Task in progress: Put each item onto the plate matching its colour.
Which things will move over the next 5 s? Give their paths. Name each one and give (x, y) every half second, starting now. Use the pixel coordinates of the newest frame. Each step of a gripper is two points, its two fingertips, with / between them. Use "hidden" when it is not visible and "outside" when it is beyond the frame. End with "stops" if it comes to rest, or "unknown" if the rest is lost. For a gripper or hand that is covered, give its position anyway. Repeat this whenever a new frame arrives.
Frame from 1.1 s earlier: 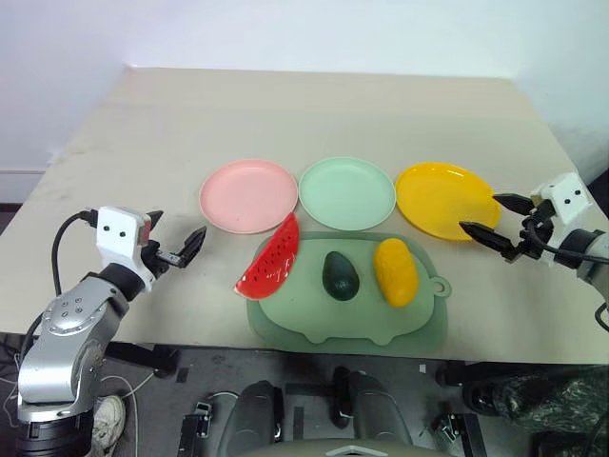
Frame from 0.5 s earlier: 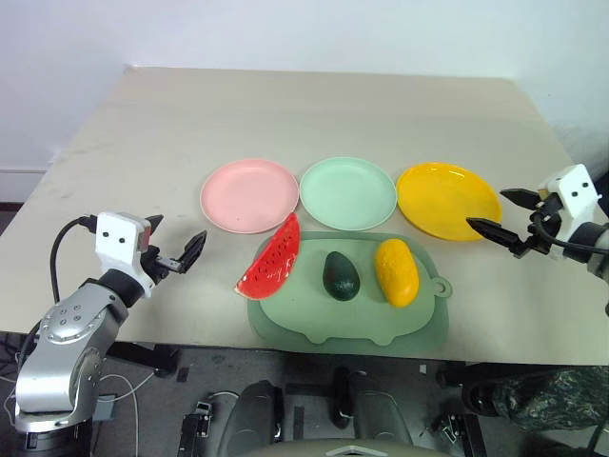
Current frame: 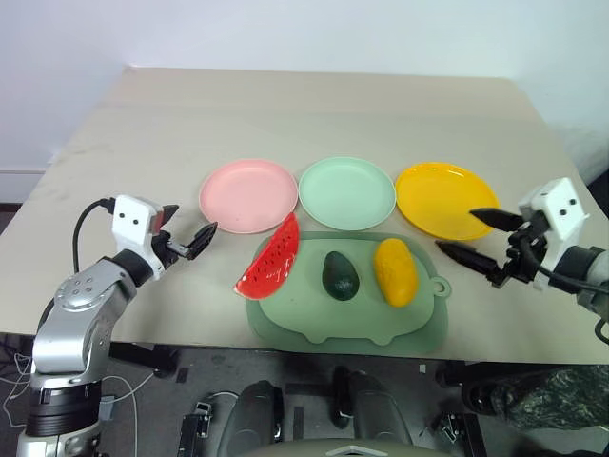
yellow mango: (396, 272) (396, 272) (401, 262) (407, 250) (455, 189) (462, 199) (464, 198) (464, 198) (464, 198) (464, 198) hidden
dark green avocado: (341, 276) (341, 276) (341, 276) (341, 276) (341, 276) (341, 276) (340, 276) (338, 276) (338, 273) (349, 235) (362, 182)
left gripper: (179, 206)/(217, 223) (192, 203)/(229, 221) (188, 206)/(226, 223) (182, 209)/(221, 225) (179, 205)/(219, 222) (177, 200)/(217, 217) (189, 208)/(226, 228) (210, 222)/(241, 248) (217, 228)/(246, 256) (214, 227)/(244, 255) (210, 219)/(242, 246)
right gripper: (436, 242)/(469, 211) (395, 250)/(429, 234) (388, 258)/(419, 239) (387, 257)/(414, 235) (432, 202)/(454, 181) (411, 209)/(435, 179) (374, 232)/(399, 199) (339, 273)/(361, 245) (324, 290)/(345, 263) (333, 251)/(350, 227) (346, 193)/(365, 170)

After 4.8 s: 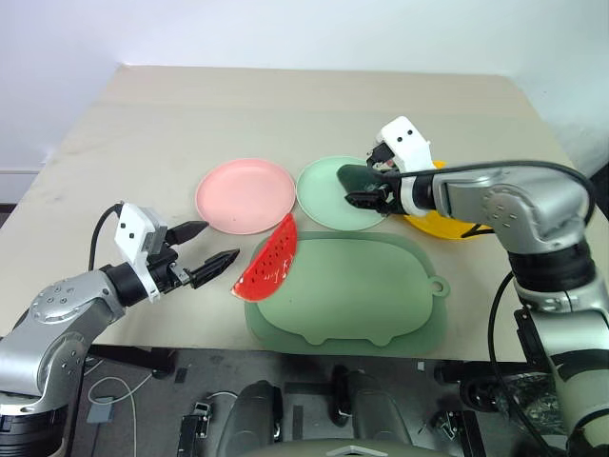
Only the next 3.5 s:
dark green avocado: (361, 181) (364, 184) (366, 188) (365, 201) (365, 206) stops
red watermelon slice: (269, 261) (269, 261) (269, 261) (266, 258) (264, 228) (248, 191) (242, 179) (243, 183)
left gripper: (208, 223)/(240, 249) (214, 214)/(246, 240) (250, 226)/(276, 257) (263, 246)/(283, 271) (260, 220)/(283, 243) (246, 187)/(267, 205) (209, 152)/(240, 169) (171, 130)/(213, 152)
right gripper: (345, 197)/(362, 174) (346, 187)/(370, 164) (376, 204)/(400, 163) (368, 254)/(389, 209) (358, 263)/(377, 218) (348, 266)/(366, 222) (347, 262)/(365, 220) (363, 251)/(382, 210)

